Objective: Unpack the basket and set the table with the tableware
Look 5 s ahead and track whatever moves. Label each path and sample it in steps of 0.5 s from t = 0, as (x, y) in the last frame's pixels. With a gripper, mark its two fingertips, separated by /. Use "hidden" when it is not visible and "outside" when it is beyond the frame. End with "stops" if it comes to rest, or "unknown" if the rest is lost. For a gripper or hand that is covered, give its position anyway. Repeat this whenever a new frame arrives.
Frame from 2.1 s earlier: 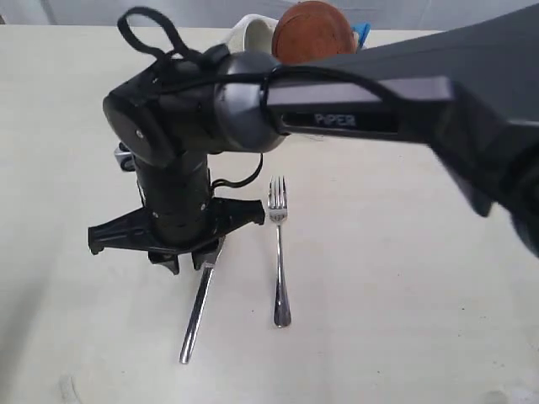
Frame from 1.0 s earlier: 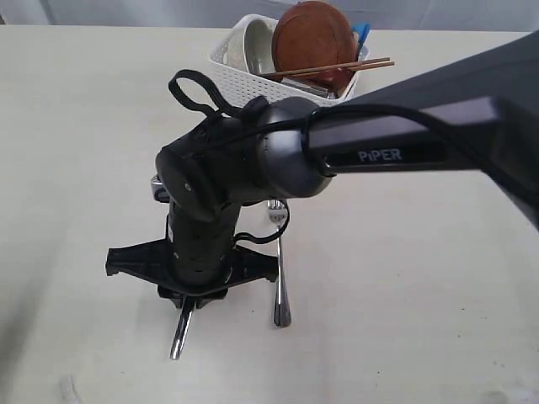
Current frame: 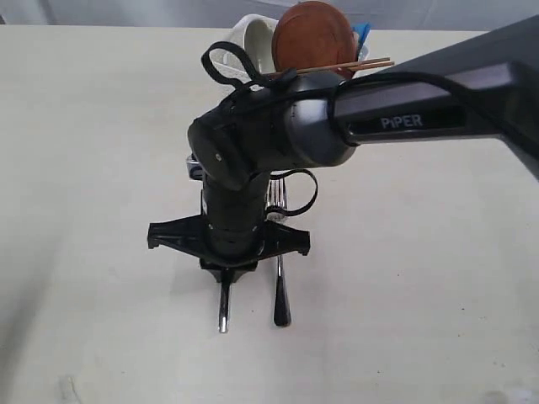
silver table knife: (228, 253) (258, 249) stops
white ceramic bowl: (259, 52) (259, 52) hidden hidden hidden (259, 52) (259, 53) (258, 54) (257, 54) (256, 55) (245, 48)
pair of wooden chopsticks: (327, 69) (327, 69) hidden hidden hidden (327, 69) (327, 69) (328, 68) (328, 68) (326, 68) (316, 63)
robot's right gripper: (225, 275)/(235, 275) (255, 270)/(265, 270) (255, 269)/(265, 269) (221, 238)/(259, 236) (280, 80)/(317, 86) (302, 36)/(332, 41) (233, 13)/(258, 28) (226, 28)/(249, 41) (222, 49)/(246, 59) (228, 49)/(231, 50) (222, 28)/(225, 29)

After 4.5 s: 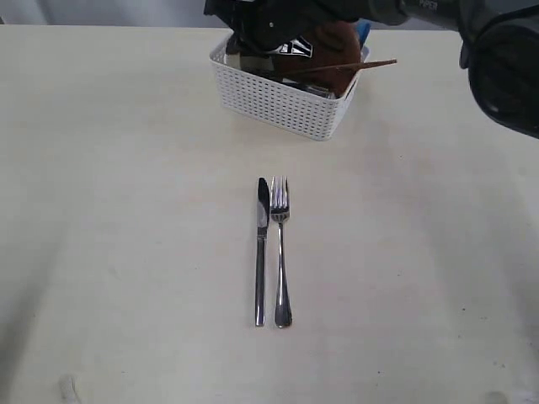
white ceramic bowl: (257, 56) (246, 48) (235, 41) (229, 36) (216, 29) (208, 24) (200, 25) (196, 25) (188, 22) (225, 19) (266, 15)
brown round plate: (317, 53) (310, 51) (303, 48) (298, 47) (294, 48) (293, 48) (293, 48) (293, 49) (291, 54) (289, 57) (287, 61)
white perforated plastic basket: (289, 80) (282, 78) (276, 77) (273, 76) stops
blue chip bag: (334, 48) (324, 47) (314, 46) (308, 45) (304, 45) (303, 45) (303, 45) (303, 45) (298, 41) (294, 44) (289, 49)
pair of wooden chopsticks: (327, 68) (317, 63) (306, 58) (302, 57) (297, 54) (296, 51) (296, 51) (295, 54) (295, 63) (287, 69) (279, 74)
robot's right gripper: (229, 49)/(231, 50) (223, 30)/(226, 31) (202, 24)/(204, 24) (196, 20)/(199, 21) (185, 17)/(188, 18) (175, 13)/(177, 13) (167, 14)/(169, 14) (162, 15)/(165, 15) (154, 8)/(157, 8) (145, 5)/(148, 5) outside

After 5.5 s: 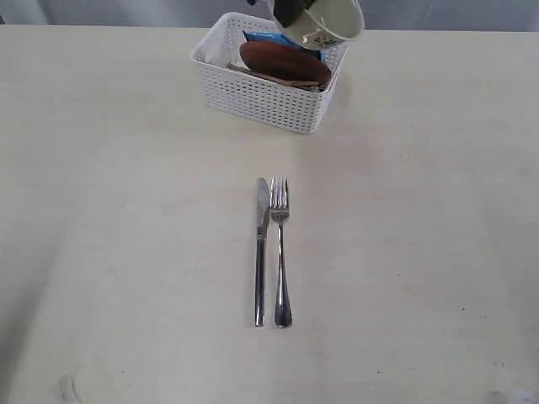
white ceramic bowl: (318, 14) (416, 129) (412, 198) (381, 204) (373, 203) stops
white perforated plastic basket: (270, 74) (270, 74) (270, 74) (270, 74) (270, 74) (270, 74) (270, 74) (270, 74) (270, 74) (270, 74) (282, 73)
blue chip bag: (286, 51) (286, 51) (286, 51) (286, 51) (286, 51) (286, 51) (285, 53) (285, 54) (285, 54) (285, 52) (301, 55)
robot's right gripper: (284, 21)/(287, 20) (381, 148)/(383, 145) (379, 219)/(382, 217) (358, 238)/(359, 235) (351, 256)/(370, 222) (307, 99)/(340, 74) (260, 36)/(290, 21) (262, 74)/(288, 57) (270, 74)/(291, 57) (280, 70)/(303, 49) (284, 67)/(290, 62)

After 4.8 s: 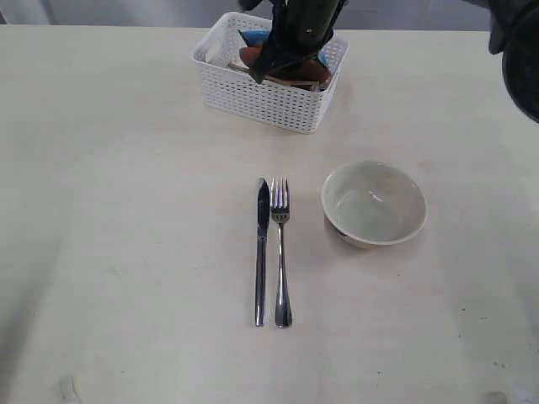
brown round plate: (286, 66) (298, 65) (283, 37) (272, 20) (438, 17) (442, 79) (399, 96) (346, 98) (361, 109) (386, 122) (380, 125)
white perforated plastic basket: (270, 74) (297, 72) (297, 72) (297, 72) (296, 72) (296, 72) (283, 71) (247, 67) (239, 66) stops
blue chip bag: (285, 52) (323, 56) (319, 46) (310, 59) (307, 61) (307, 61) (298, 57) (260, 55) (251, 55) stops
pair of wooden chopsticks: (274, 77) (278, 73) (275, 69) (275, 69) (275, 69) (275, 69) (266, 66) (232, 54) (224, 51) stops
robot's right gripper: (280, 77)/(298, 60) (282, 60)/(287, 55) (253, 29)/(260, 25) outside (404, 12)/(411, 7) (416, 72)/(423, 69) (360, 101)/(366, 97) (299, 103)/(303, 98) (357, 117)/(363, 113) (343, 135)/(348, 131) (335, 144)/(359, 129)

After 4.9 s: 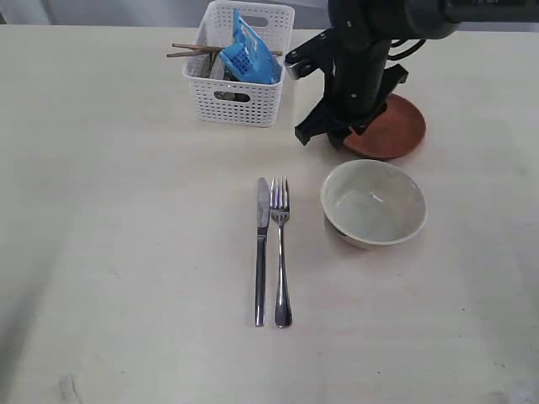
white ceramic bowl: (374, 204) (374, 204) (374, 204) (377, 213) (383, 237) (389, 255) stops
blue chip bag: (251, 55) (251, 55) (251, 55) (251, 55) (251, 55) (251, 55) (251, 55) (251, 55) (252, 56) (254, 57) (267, 51)
robot's right gripper: (334, 146)/(356, 132) (362, 123)/(393, 116) (398, 209)/(438, 211) (402, 219)/(408, 220) (424, 250)/(428, 250) (412, 255)/(444, 255) (394, 158)/(434, 161) (255, 26)/(300, 37) (227, 32)/(266, 38) (230, 45)/(267, 50) (253, 54)/(254, 54)

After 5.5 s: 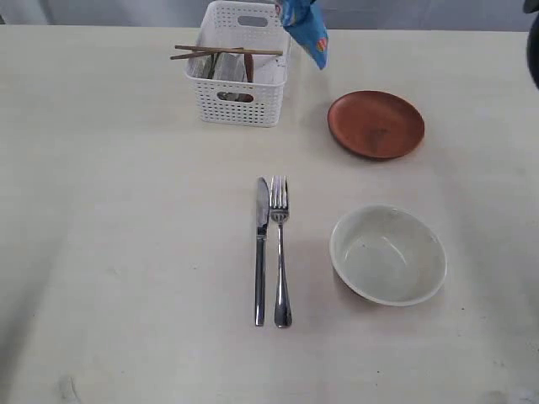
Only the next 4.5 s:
blue chip bag: (304, 24) (336, 53) (367, 83) (391, 108) (384, 112) (377, 116) stops
robot's right gripper: (307, 2)/(308, 2) (386, 71)/(386, 71) (390, 72)/(391, 72) (372, 98)/(407, 85) (352, 93)/(377, 88) (366, 113)/(366, 113) (366, 111)/(366, 111) (319, 35)/(323, 36) (212, 86)/(244, 65) (229, 98)/(252, 71)

